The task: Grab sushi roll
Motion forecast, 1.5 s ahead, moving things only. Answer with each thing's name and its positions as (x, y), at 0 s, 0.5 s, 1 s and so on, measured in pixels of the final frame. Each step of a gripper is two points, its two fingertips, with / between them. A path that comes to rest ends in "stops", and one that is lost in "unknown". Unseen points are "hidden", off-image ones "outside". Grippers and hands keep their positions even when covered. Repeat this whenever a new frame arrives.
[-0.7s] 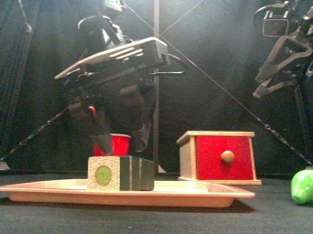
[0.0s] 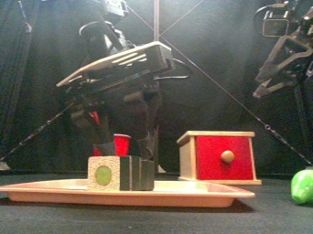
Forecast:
toy sushi roll: (121, 174) (120, 174) (119, 172) (118, 166)
left gripper: (109, 165)/(148, 161) (105, 178)/(144, 175) (108, 176)/(139, 174) (108, 170)/(138, 168)

